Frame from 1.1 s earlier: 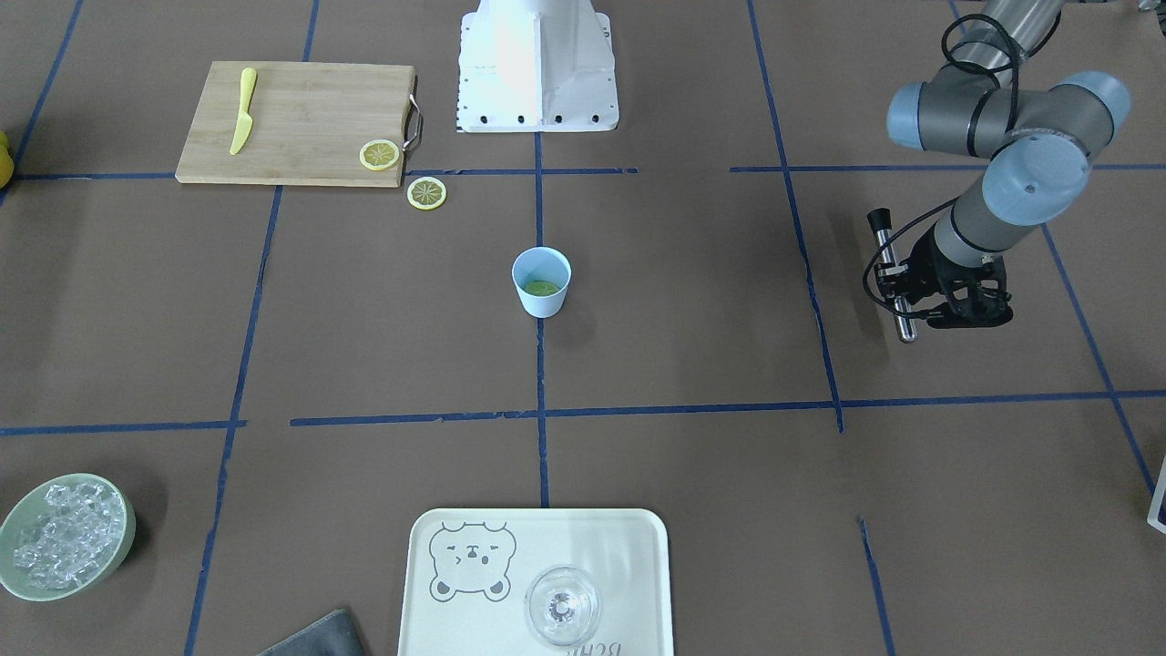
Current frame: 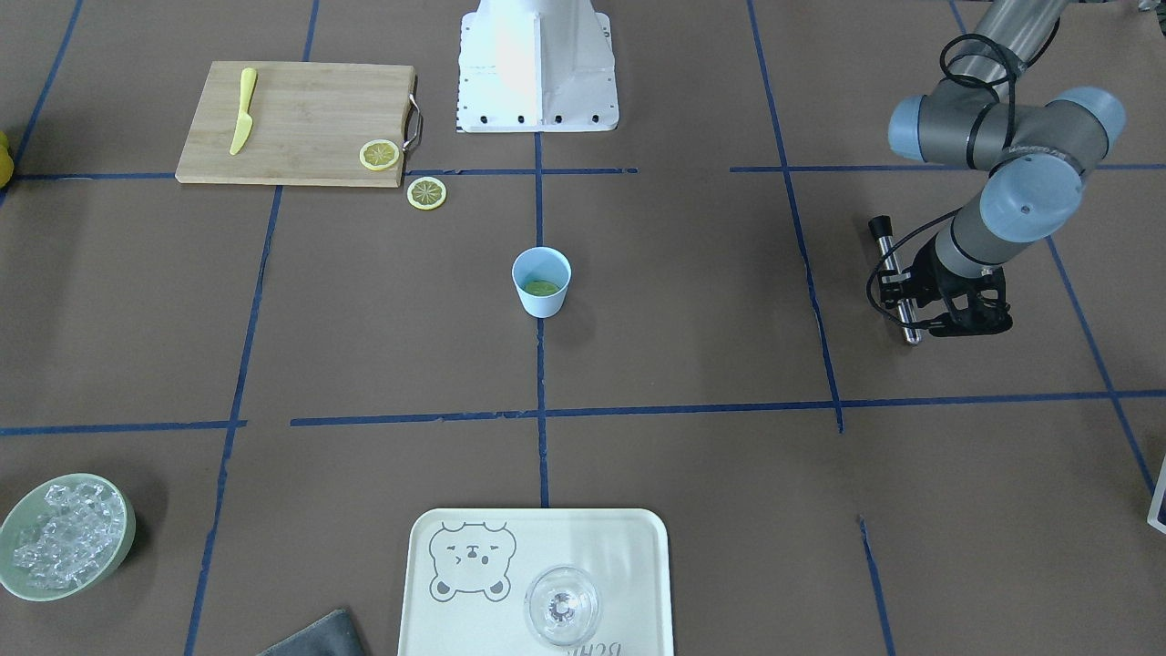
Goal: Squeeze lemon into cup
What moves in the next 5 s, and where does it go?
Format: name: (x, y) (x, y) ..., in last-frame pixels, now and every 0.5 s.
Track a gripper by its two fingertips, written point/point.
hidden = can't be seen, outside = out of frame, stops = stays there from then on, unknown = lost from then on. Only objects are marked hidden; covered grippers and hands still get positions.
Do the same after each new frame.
robot's left gripper: (913, 303)/(889, 304) (934, 298)/(873, 300) (984, 302)/(917, 304) (1118, 305)/(1040, 302) outside outside stops

